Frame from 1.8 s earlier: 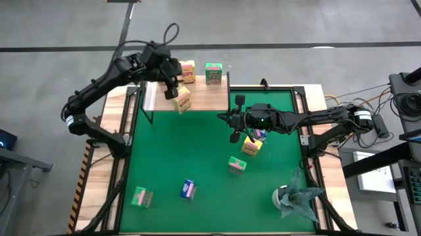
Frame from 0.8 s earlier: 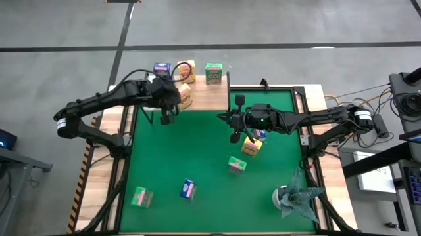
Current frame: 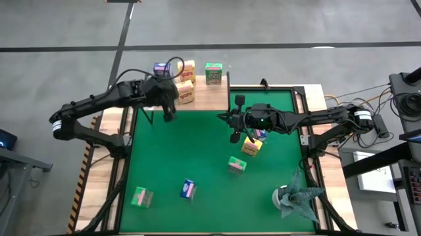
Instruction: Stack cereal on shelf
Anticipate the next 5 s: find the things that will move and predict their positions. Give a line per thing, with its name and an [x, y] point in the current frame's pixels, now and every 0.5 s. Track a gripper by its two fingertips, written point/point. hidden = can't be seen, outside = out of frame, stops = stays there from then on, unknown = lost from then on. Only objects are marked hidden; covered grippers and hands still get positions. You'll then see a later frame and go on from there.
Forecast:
robot's left gripper: [177, 99]/[177, 99] [180, 95]/[180, 95] [183, 93]/[183, 93] [186, 92]/[186, 92] [173, 91]/[173, 91] [178, 88]/[178, 88] [179, 88]/[179, 88] [192, 96]/[192, 96] [190, 90]/[190, 90] [196, 89]/[196, 89] [192, 74]/[192, 74]

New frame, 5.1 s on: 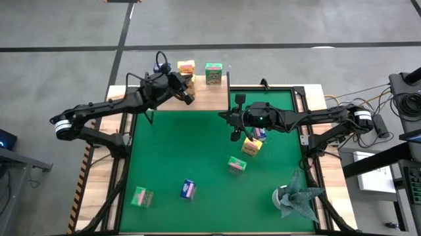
robot's left gripper: [192, 75]/[192, 75] [190, 76]/[190, 76] [187, 75]/[187, 75] [173, 77]/[173, 77] [176, 79]/[176, 79] [177, 82]/[177, 82] [171, 93]/[171, 93] [176, 106]/[176, 106] [177, 108]/[177, 108] [180, 113]/[180, 113] [180, 113]/[180, 113]
robot's right gripper: [218, 114]/[218, 114] [218, 114]/[218, 114] [218, 114]/[218, 114] [218, 114]/[218, 114] [218, 114]/[218, 114] [218, 113]/[218, 113] [218, 113]/[218, 113] [216, 111]/[216, 111] [215, 120]/[215, 120] [215, 131]/[215, 131] [229, 145]/[229, 145]

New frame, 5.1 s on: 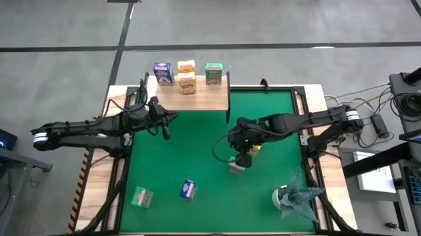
green cereal box: [237, 165] [237, 165] [237, 165] [237, 165] [234, 165] [234, 165] [233, 165] [228, 161] [218, 143] [213, 118] [212, 92]
robot's right gripper: [230, 147]/[230, 147] [242, 157]/[243, 148] [241, 168]/[241, 158] [238, 171]/[239, 162] [236, 170]/[237, 160] [236, 168]/[238, 157] [237, 172]/[238, 162] [235, 169]/[235, 161] [221, 151]/[219, 143] [215, 104]/[215, 96] [217, 97]/[216, 90]

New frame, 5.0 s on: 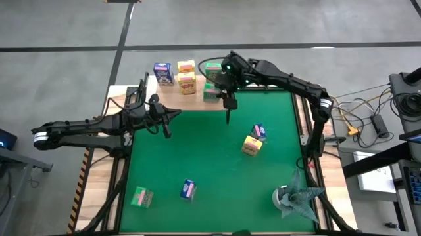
robot's right gripper: [217, 97]/[216, 90] [216, 93]/[216, 85] [215, 90]/[215, 80] [214, 93]/[215, 83] [217, 103]/[217, 100] [218, 93]/[218, 93] [213, 96]/[213, 96] [207, 93]/[207, 93] [207, 88]/[207, 88] [209, 88]/[209, 88] [214, 92]/[214, 92]

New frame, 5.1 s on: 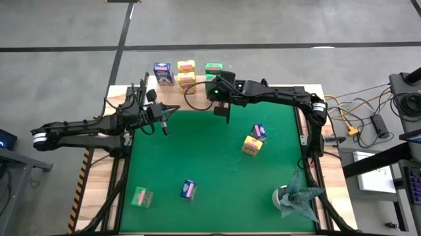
robot's left gripper: [180, 106]/[180, 106] [180, 106]/[180, 106] [180, 106]/[180, 106] [180, 106]/[180, 106] [180, 106]/[180, 106] [180, 115]/[180, 115] [181, 138]/[181, 138] [167, 173]/[167, 173] [151, 183]/[155, 185] [136, 191]/[148, 196] [131, 194]/[142, 199]
robot's right gripper: [216, 92]/[216, 92] [216, 92]/[216, 92] [213, 92]/[213, 92] [213, 91]/[213, 91] [210, 106]/[210, 106] [208, 123]/[208, 123] [212, 119]/[212, 119] [210, 113]/[210, 113] [210, 119]/[210, 119] stops

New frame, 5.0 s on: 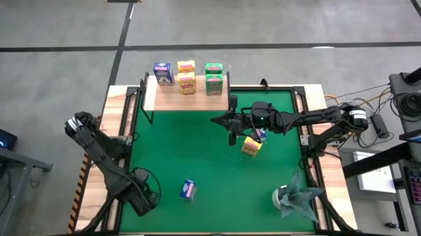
green cereal box: hidden hidden hidden [172, 163] [197, 122] [201, 106] [201, 97] [200, 95] stops
robot's left gripper: [131, 194]/[142, 199] [133, 195]/[141, 198] [142, 192]/[147, 196] [162, 157]/[166, 163] [186, 117]/[187, 124] [191, 91]/[193, 98] [191, 88]/[193, 94] [191, 88]/[193, 94] [192, 88]/[194, 95] [193, 87]/[196, 95] [196, 89]/[198, 97]
robot's right gripper: [210, 119]/[210, 119] [210, 119]/[210, 119] [211, 120]/[211, 120] [216, 121]/[216, 121] [222, 123]/[222, 123] [222, 123]/[222, 123] [223, 120]/[223, 120] stops

